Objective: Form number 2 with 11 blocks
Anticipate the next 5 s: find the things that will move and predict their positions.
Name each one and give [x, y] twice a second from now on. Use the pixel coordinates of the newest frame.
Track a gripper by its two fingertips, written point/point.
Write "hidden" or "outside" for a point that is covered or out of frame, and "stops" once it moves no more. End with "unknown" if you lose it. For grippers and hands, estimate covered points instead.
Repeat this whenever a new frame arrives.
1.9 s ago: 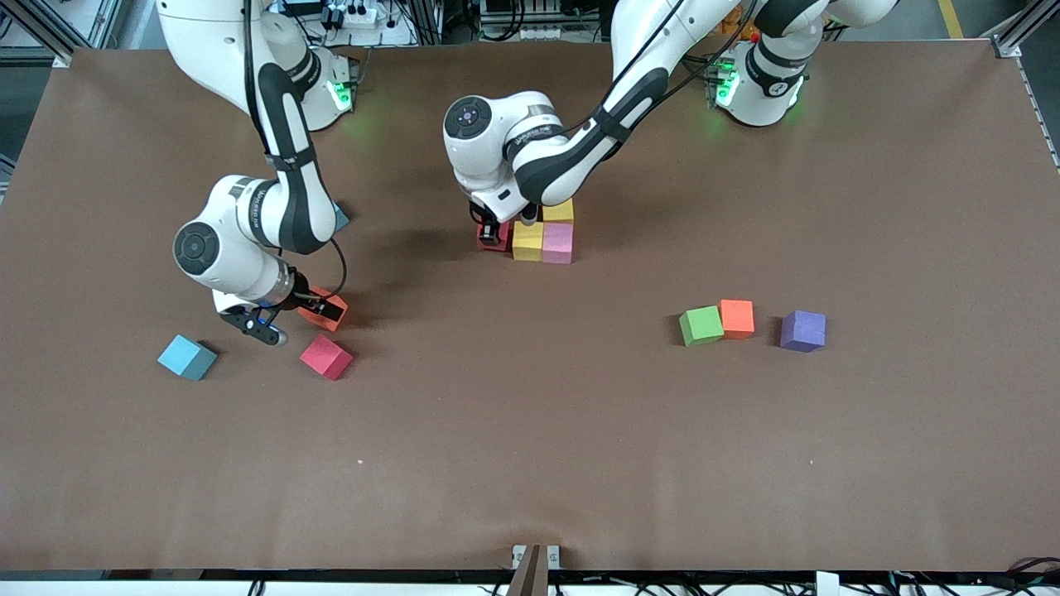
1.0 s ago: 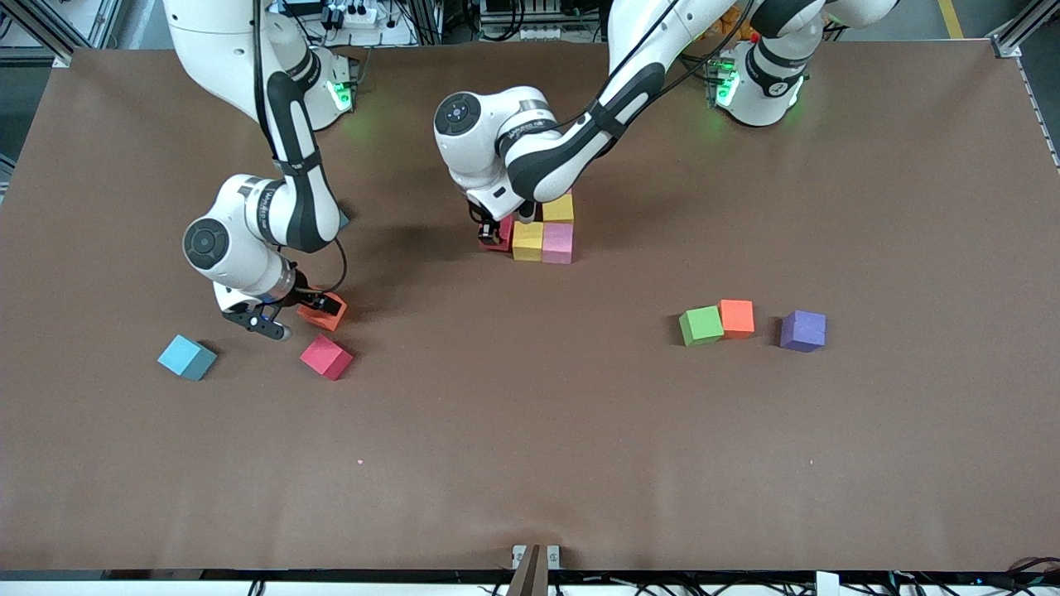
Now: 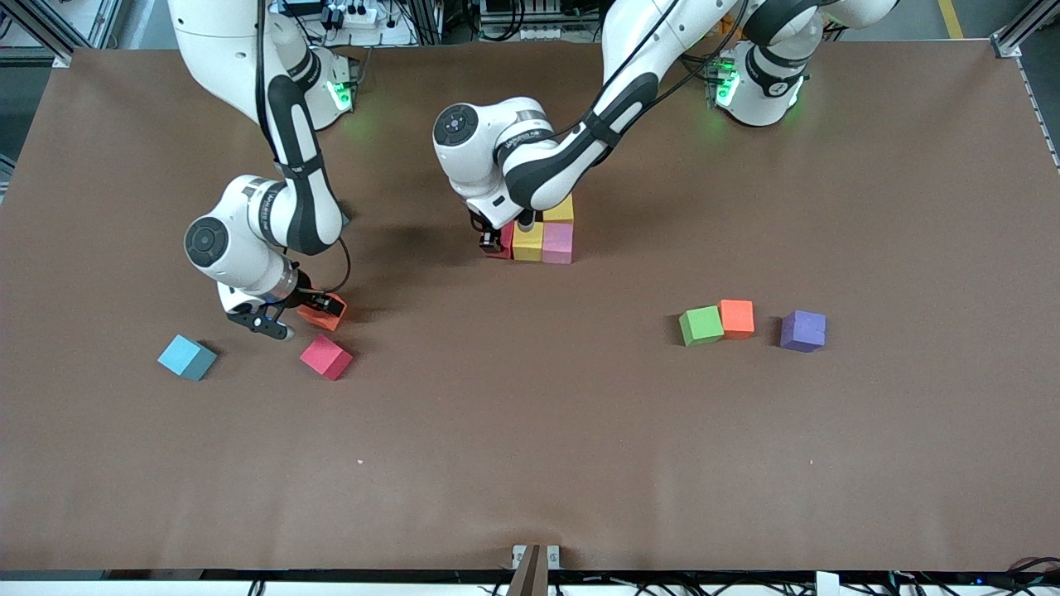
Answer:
orange block: [323, 310] [334, 310] [346, 311] [361, 311] [393, 308] [441, 303] [472, 296] [491, 282] [496, 272] stops
robot's left gripper: [499, 248]/[501, 224] [499, 249]/[502, 226] [494, 258]/[499, 220] [498, 265]/[504, 225] [543, 295]/[555, 250] [626, 323]/[650, 281] [682, 305]/[720, 277] [706, 298]/[752, 286] [724, 291]/[770, 285] [719, 284]/[763, 279] [710, 292]/[753, 287]
robot's right gripper: [306, 300]/[339, 312] [315, 304]/[336, 311] [332, 302]/[354, 308] [351, 305]/[374, 310] [382, 302]/[406, 306] [429, 296]/[454, 298] [464, 290]/[488, 292] [481, 277]/[505, 278] [481, 268]/[505, 269] stops

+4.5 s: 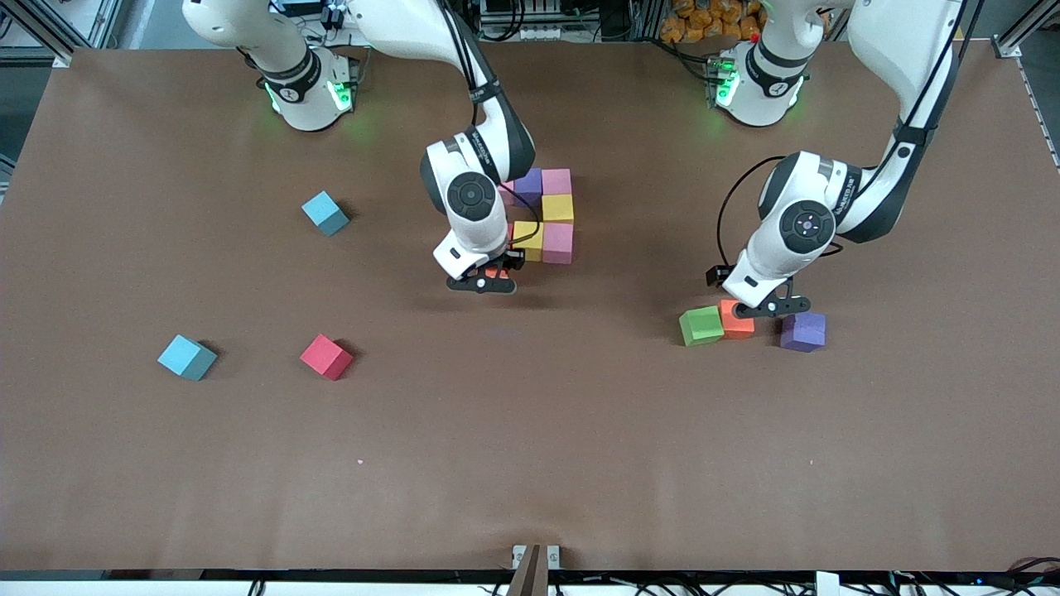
orange block: [737, 318] [737, 318] [737, 318] [737, 320] [737, 323] [730, 324] [700, 329] [629, 328] hidden hidden hidden
green block: [701, 326] [701, 327] [701, 328] [702, 334] [702, 343] [697, 346] [675, 360] [649, 364] stops
robot's left gripper: [719, 284]/[762, 279] [710, 292]/[752, 288] [709, 303]/[752, 299] [707, 314]/[749, 309] [715, 325]/[758, 322] [723, 328]/[751, 326] [691, 336]/[717, 329] [609, 334]/[635, 328] [538, 335]/[565, 333] [497, 323]/[524, 323] [477, 312]/[503, 314]
robot's right gripper: [480, 268]/[505, 270] [481, 268]/[505, 270] [476, 267]/[510, 270] [457, 274]/[500, 279] [367, 307]/[409, 325] [293, 327]/[327, 355] [306, 338]/[339, 363] [298, 344]/[331, 368] [308, 347]/[341, 370] [316, 352]/[337, 367] [320, 355]/[341, 369]

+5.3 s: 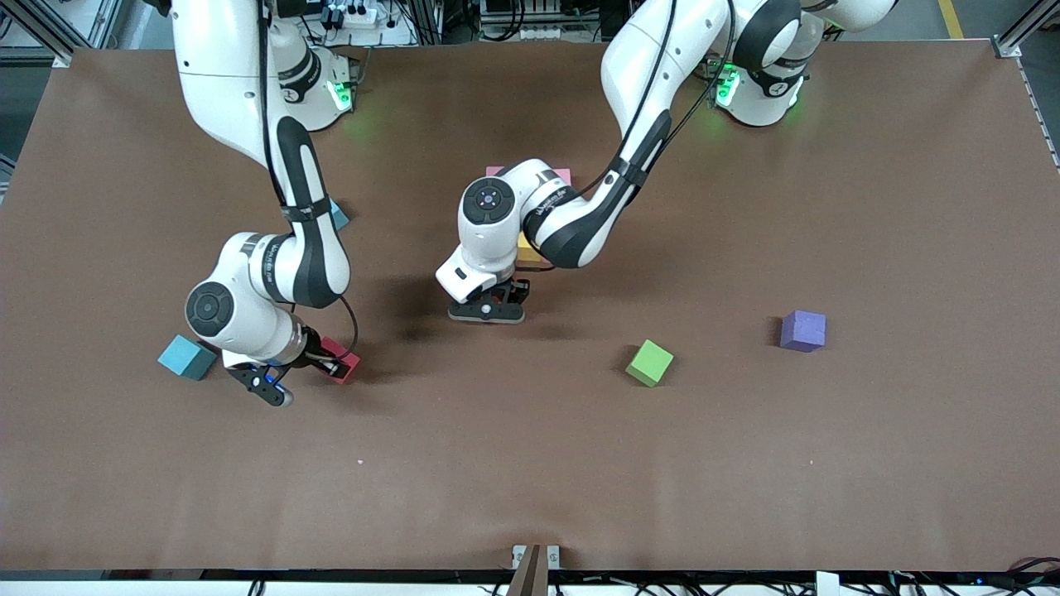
crimson block: [335, 361] [335, 361] [336, 361] [337, 361] [340, 361] [349, 361] [406, 347] [476, 321] [517, 307] [529, 307] [533, 303]
robot's left gripper: [477, 305]/[502, 306] [476, 301]/[501, 303] [479, 302]/[504, 304] [479, 301]/[505, 303] [466, 303]/[510, 306] [487, 311]/[537, 310] [594, 339]/[645, 335] [641, 349]/[691, 356] [659, 358]/[704, 375] [641, 349]/[684, 367] [635, 352]/[676, 373]
robot's right gripper: [322, 354]/[343, 369] [323, 354]/[344, 368] [324, 355]/[345, 371] [325, 355]/[346, 370] [328, 355]/[349, 370] [335, 355]/[355, 371] [392, 346]/[409, 368] [472, 308]/[482, 335] [514, 296]/[518, 324] [527, 299]/[528, 326] [539, 281]/[541, 307]

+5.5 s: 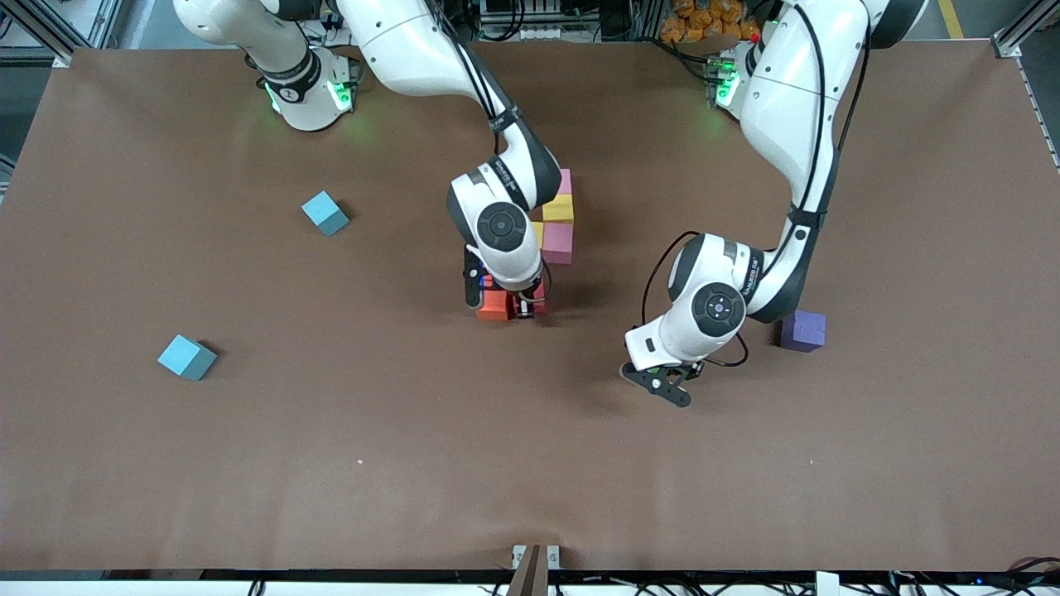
green block: hidden [649, 363] [649, 362] [641, 357] [631, 351] [610, 343] [583, 335] [566, 330] [559, 327] [554, 322] [552, 315]
robot's left gripper: [635, 354]/[667, 371] [635, 362]/[660, 376] [632, 365]/[656, 380] [625, 357]/[646, 378] [618, 347]/[632, 373] [607, 337]/[618, 364] [572, 321]/[581, 347] [564, 317]/[571, 343] [551, 314]/[556, 339] [554, 313]/[556, 339] [558, 306]/[560, 331]
robot's right gripper: [527, 284]/[528, 309] [515, 293]/[516, 319] [514, 283]/[515, 323] [517, 270]/[520, 313] [468, 281]/[475, 327] [325, 308]/[341, 357] [199, 306]/[232, 348] [153, 300]/[204, 321] [98, 273]/[160, 283] [103, 243]/[167, 243] [92, 245]/[158, 239]

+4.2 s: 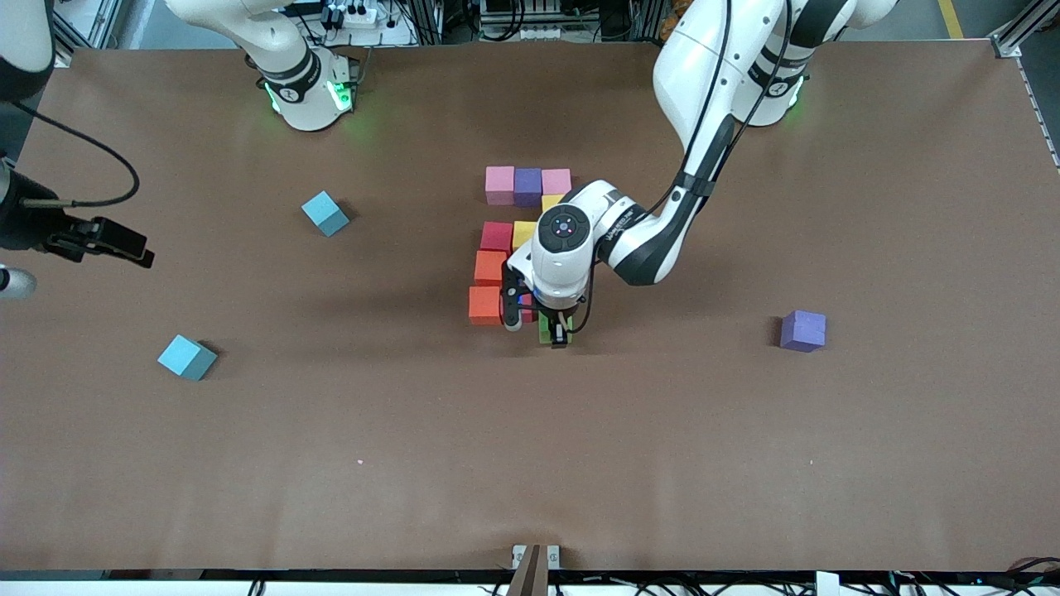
robot's left gripper: [553, 314]/[555, 340] [558, 308]/[560, 334] [552, 302]/[554, 327] [547, 297]/[548, 322] [542, 291]/[542, 330] [541, 275]/[549, 317] [579, 277]/[617, 314] [651, 269]/[713, 286] [822, 261]/[891, 258] [885, 235]/[956, 225] [896, 234]/[968, 226]
robot's right gripper: [87, 256]/[151, 261] [99, 239]/[166, 235] [98, 250]/[165, 244] [80, 243]/[149, 237] [39, 229]/[112, 224] [38, 221]/[110, 217] stops

